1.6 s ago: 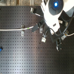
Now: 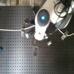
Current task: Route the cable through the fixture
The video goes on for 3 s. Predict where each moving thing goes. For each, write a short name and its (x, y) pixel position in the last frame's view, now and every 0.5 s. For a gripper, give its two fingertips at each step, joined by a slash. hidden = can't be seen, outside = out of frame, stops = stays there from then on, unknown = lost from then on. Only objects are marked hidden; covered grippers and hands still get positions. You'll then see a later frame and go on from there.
robot's right gripper: (41, 27)/(41, 26) (37, 27)/(37, 27) (38, 28)/(38, 27) (38, 26)/(38, 25) (38, 26)/(38, 25) (37, 25)/(38, 25) (38, 24)/(38, 24)

